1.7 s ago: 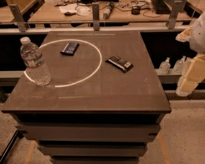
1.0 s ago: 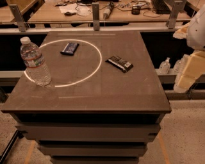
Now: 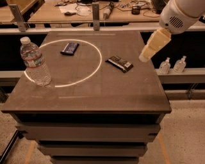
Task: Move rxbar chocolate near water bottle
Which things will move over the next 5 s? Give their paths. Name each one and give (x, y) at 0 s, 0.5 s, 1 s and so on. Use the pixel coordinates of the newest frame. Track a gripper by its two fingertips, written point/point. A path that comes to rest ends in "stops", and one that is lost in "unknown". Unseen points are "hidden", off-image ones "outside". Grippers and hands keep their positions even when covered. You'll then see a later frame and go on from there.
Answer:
black chocolate rxbar: (119, 64) (119, 64) (119, 64) (119, 64) (119, 64) (119, 64) (119, 64) (119, 64) (119, 64) (119, 65) (116, 66)
robot gripper: (142, 59)/(162, 21) (142, 59)/(162, 21) (136, 61)/(156, 25) (128, 65)/(149, 31) (123, 68)/(142, 36) (119, 71)/(137, 41) (114, 75)/(132, 45) (112, 77)/(127, 51) (112, 77)/(124, 55) (113, 74)/(120, 60) (115, 72)/(118, 63)

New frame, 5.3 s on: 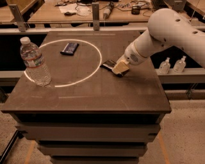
black chocolate rxbar: (115, 68) (115, 68) (115, 68) (113, 68) (112, 69) (105, 67) (97, 65) (88, 68) (81, 70) (74, 72) (68, 74)
robot gripper: (114, 71)/(117, 63) (114, 71)/(117, 63) (114, 71)/(117, 63) (113, 72)/(115, 63) (112, 72)/(115, 63) (107, 69)/(107, 62) (100, 67)/(100, 61) (92, 69)/(91, 63) (84, 71)/(84, 65) (78, 72)/(77, 67) (72, 74)/(71, 68)

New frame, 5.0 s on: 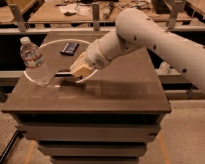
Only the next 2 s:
black chocolate rxbar: (68, 74) (72, 82) stops
robot gripper: (72, 74)/(71, 68) (68, 84)/(70, 61) (71, 90)/(75, 56) (76, 89)/(81, 54) (83, 86)/(86, 52)

